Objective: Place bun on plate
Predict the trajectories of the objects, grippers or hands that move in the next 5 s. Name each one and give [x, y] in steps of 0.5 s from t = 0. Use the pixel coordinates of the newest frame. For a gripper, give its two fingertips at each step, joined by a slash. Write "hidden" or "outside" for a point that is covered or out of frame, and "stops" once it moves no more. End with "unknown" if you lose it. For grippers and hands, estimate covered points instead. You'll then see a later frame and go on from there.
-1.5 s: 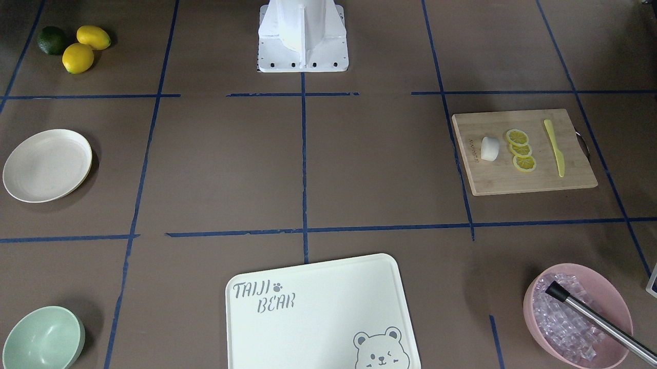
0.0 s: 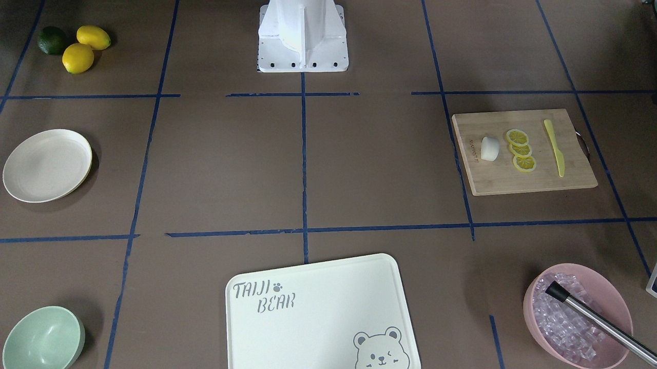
white round plate: [47, 165] [47, 165] [47, 165] [47, 165] [47, 165] [54, 164] [68, 163] [84, 162] [227, 155] [287, 161] [301, 161]
robot's right gripper: outside outside outside [13, 155]/outside [28, 163]/outside [30, 166]/[8, 164] [27, 165]/[25, 164] [63, 155]/[61, 155] [188, 153]/[186, 153] [257, 157]/[256, 157] [270, 156]/[268, 156]

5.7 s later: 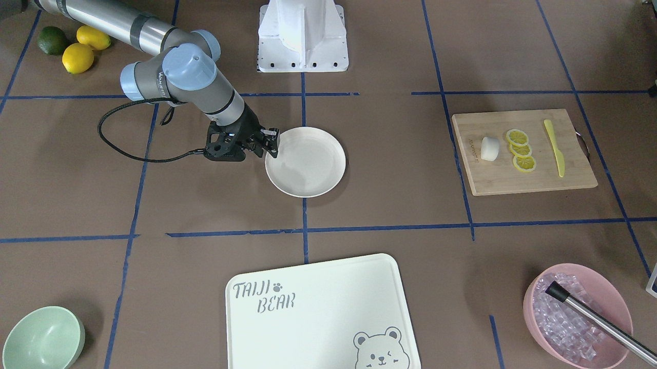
small white bun: [490, 149] [490, 149] [490, 149] [490, 149] [490, 149] [490, 149] [488, 149] [484, 150] [426, 138] [368, 127] [337, 132]
robot's left gripper: outside/[653, 94] outside/[641, 97] [624, 117]/[587, 110] [536, 134]/[501, 126] [509, 147]/[475, 139] [506, 151]/[474, 144] [501, 153]/[474, 147] [487, 151]/[481, 149] [460, 141]/[456, 140] [372, 126]/[368, 125] [315, 136]/[309, 135]
robot's right gripper: [275, 155]/[264, 155] [253, 146]/[220, 143] [145, 126]/[107, 125] [52, 108]/[11, 112] [42, 106]/[2, 110] [43, 106]/[2, 110] [43, 106]/[2, 110] [43, 106]/[2, 110] [41, 106]/[1, 110] stops

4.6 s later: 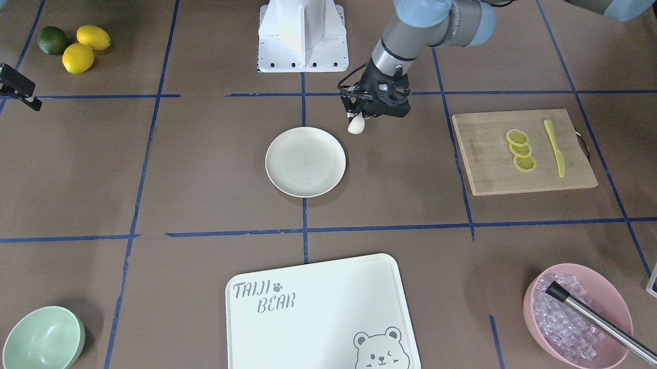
small white bun: [356, 124] [332, 135] [308, 145] [303, 150] [305, 153] stops
robot's left gripper: [357, 124]/[352, 123] [310, 140]/[305, 140] [304, 151]/[298, 151] [307, 157]/[299, 157] [310, 158]/[296, 158] [321, 155]/[287, 155] [321, 155]/[287, 155] [337, 147]/[301, 145] [425, 134]/[386, 127] [573, 143]/[530, 130] outside/[626, 139]
robot's right gripper: [39, 107]/outside [36, 107]/outside [36, 106]/outside [36, 106]/outside [37, 106]/outside [37, 107]/outside [37, 107]/outside [35, 108]/outside [7, 106]/outside outside outside

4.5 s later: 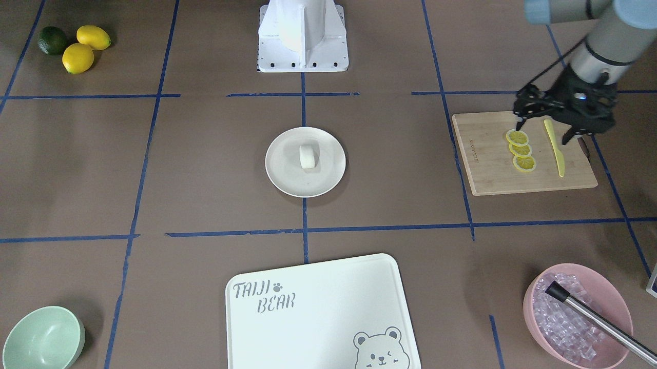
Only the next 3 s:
robot's left gripper: [563, 141]/[521, 129] outside/[622, 139] outside outside outside outside outside

